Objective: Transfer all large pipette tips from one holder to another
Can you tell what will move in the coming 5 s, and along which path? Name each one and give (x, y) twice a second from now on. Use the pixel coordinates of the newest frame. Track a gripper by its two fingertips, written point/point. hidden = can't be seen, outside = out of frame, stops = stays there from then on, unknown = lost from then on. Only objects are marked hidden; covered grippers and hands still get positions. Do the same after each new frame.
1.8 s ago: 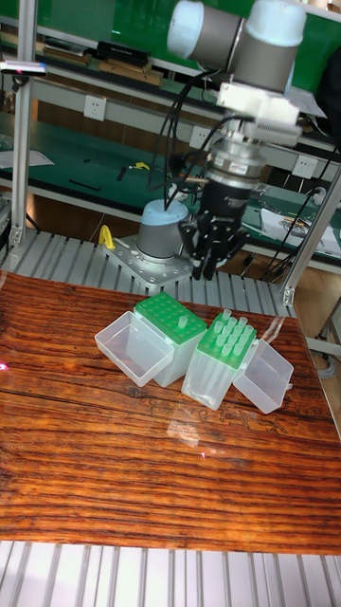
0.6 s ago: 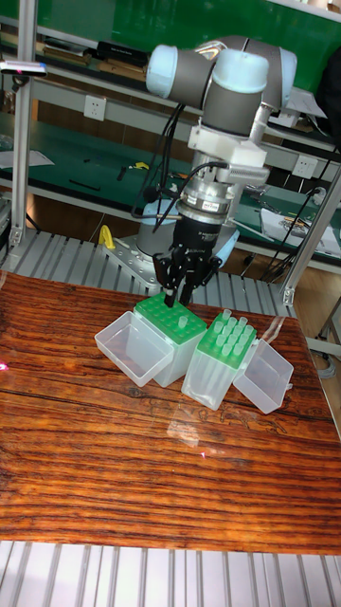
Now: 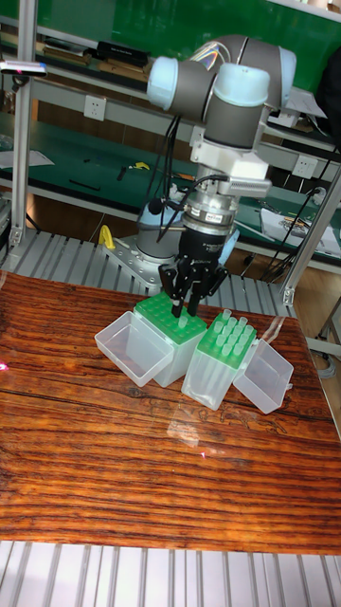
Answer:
large translucent pipette tip: (175, 347) (175, 347) (175, 347) (175, 347) (175, 347) (176, 347) (180, 337) (187, 321) (194, 306) (205, 291) (218, 279)
black two-finger gripper: (175, 316)/(191, 315) (177, 318)/(192, 317) (176, 320)/(191, 319) (175, 322)/(190, 322) (175, 324)/(189, 324) (178, 325)/(189, 325) (185, 315)/(195, 314) (194, 297)/(203, 297) (203, 279)/(212, 280) (213, 264)/(223, 264) (225, 251)/(236, 251)

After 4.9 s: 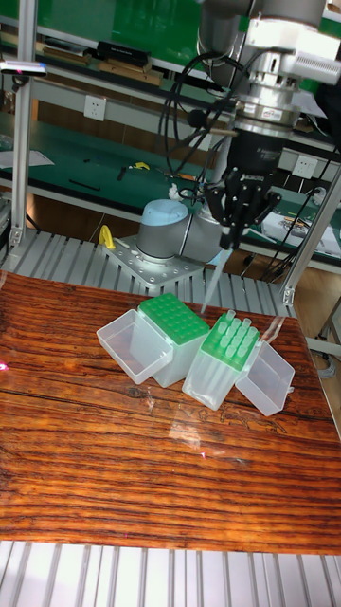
large translucent pipette tip: (217, 277) (222, 289) (228, 301) (229, 307) (227, 309) (225, 311) (224, 312) (223, 310) (222, 309) (223, 313) (223, 316)
black two-finger gripper: (224, 248)/(234, 249) (230, 260)/(240, 261) (235, 273)/(246, 273) (236, 279)/(247, 279) (235, 281)/(246, 281) (233, 283)/(244, 283) (232, 283)/(243, 284) (231, 283)/(242, 283) (231, 282)/(242, 283) (232, 285)/(243, 286) (232, 288)/(243, 289)

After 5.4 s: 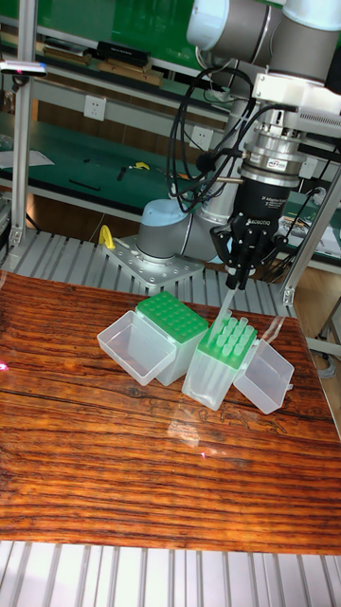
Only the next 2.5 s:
large translucent pipette tip: (221, 316) (218, 318) (213, 332) (207, 348) (201, 365) (201, 365)
black two-finger gripper: (231, 288)/(241, 289) (228, 290)/(239, 291) (225, 292)/(234, 293) (221, 295)/(228, 296) (217, 297)/(222, 299) (204, 304)/(208, 305)

